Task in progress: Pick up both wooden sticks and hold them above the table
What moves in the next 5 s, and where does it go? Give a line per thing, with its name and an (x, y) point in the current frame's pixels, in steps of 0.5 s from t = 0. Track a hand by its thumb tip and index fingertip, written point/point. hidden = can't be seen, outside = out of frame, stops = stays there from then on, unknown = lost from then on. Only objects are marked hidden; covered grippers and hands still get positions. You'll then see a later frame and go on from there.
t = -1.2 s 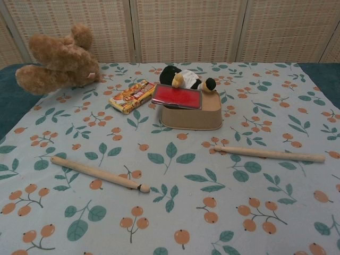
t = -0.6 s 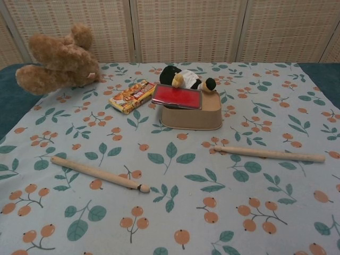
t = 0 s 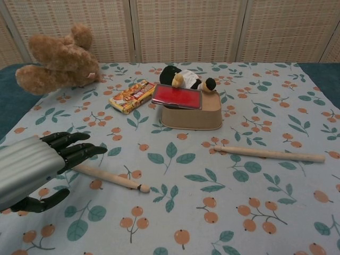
wooden drumstick with black band: (100, 174) (100, 174) (97, 176) (92, 178) (90, 166) (80, 144) (66, 135) (64, 136) (60, 139) (55, 139) (59, 126)
plain wooden drumstick: (269, 154) (269, 154) (269, 154) (269, 154) (269, 154) (269, 154) (269, 154) (269, 154) (269, 156) (268, 160) (260, 149)
left robot hand: (68, 191)/(106, 150) (76, 184)/(103, 163) (77, 181)/(93, 169) (75, 177)/(83, 171) (73, 166)/(81, 159) (62, 149)/(70, 139) (49, 140)/(57, 130) (47, 141)/(55, 132) (44, 143)/(52, 134) (39, 143)/(47, 134) (44, 134)/(49, 125)
right robot hand: outside outside outside outside outside (326, 157)/(311, 124) (303, 159)/(286, 141) (297, 163)/(284, 148) (296, 166)/(286, 154) (292, 167)/(287, 158) (285, 159)/(279, 148)

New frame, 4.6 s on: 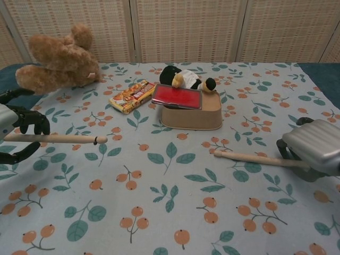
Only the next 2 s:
wooden drumstick with black band: (54, 139) (60, 123) (80, 114) (110, 114) (121, 113)
plain wooden drumstick: (268, 160) (258, 147) (236, 130) (210, 119) (208, 122)
left robot hand: (39, 143)/(46, 134) (45, 132)/(50, 122) (63, 126)/(68, 115) (90, 127)/(95, 115) (97, 128)/(101, 116)
right robot hand: (292, 167)/(287, 158) (284, 157)/(277, 146) (266, 146)/(259, 133) (245, 140)/(238, 127) (242, 144)/(235, 131)

